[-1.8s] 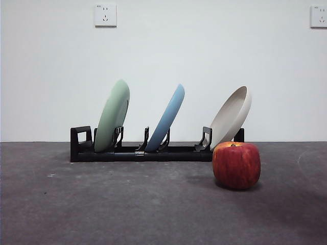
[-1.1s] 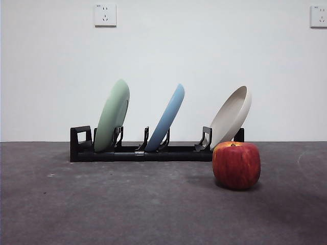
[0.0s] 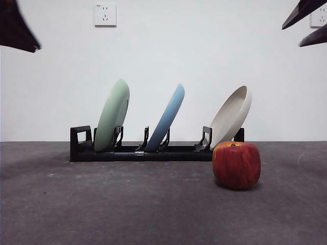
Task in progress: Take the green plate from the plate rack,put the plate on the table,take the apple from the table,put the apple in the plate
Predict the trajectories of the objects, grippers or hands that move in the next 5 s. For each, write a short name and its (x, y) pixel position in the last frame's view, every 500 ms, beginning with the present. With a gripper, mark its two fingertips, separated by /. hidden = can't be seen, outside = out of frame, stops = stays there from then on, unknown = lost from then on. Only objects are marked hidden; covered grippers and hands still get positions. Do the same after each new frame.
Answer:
green plate: (112, 116) (112, 116) (112, 116) (112, 116) (112, 115) (106, 84) (95, 50) (79, 38) (112, 76) (116, 159) (118, 181)
left gripper: (35, 52)/(41, 48) (74, 51)/(90, 39) (102, 75)/(118, 66) (109, 93)/(124, 87) (119, 91)/(125, 91) (116, 54)/(120, 55) (112, 19)/(117, 20) outside (142, 50)/(146, 51) (149, 152)/(152, 155) (147, 166)/(158, 173)
right gripper: (282, 29)/(299, 46) (272, 27)/(289, 45) (272, 27)/(289, 45) (272, 27)/(289, 45) (272, 27)/(289, 45) (272, 28)/(288, 46) (272, 29)/(288, 46) (272, 29)/(289, 46) (272, 29)/(288, 46) (272, 29)/(288, 47) (269, 29)/(287, 49)

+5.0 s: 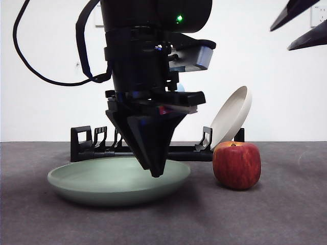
red apple: (237, 165) (237, 165) (237, 165) (236, 166) (218, 146) (162, 134) (124, 164) (122, 165) (120, 165) stops
left gripper: (147, 169)/(157, 177) (152, 95)/(174, 97) outside outside outside outside outside outside outside outside outside
right gripper: (270, 30)/(288, 49) (245, 16)/(277, 50) (217, 91)/(255, 105) (205, 152)/(248, 150) (197, 151)/(239, 148) (140, 138)/(183, 137) (101, 175)/(148, 167) (97, 164)/(148, 160) (95, 144)/(150, 145) (122, 68)/(171, 79) outside

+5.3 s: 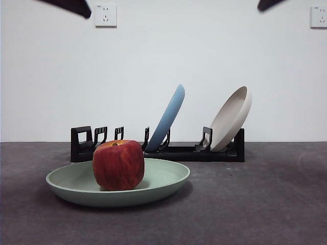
left gripper: (87, 18)/(91, 14) (61, 77)/(65, 72) (43, 68)/(47, 63) outside outside outside outside outside outside outside outside
right gripper: (258, 8)/(261, 11) (267, 78)/(269, 83) (271, 95)/(273, 101) (271, 95)/(273, 101) (271, 95)/(273, 101) (271, 95)/(273, 101) (271, 95)/(273, 101) outside outside outside outside

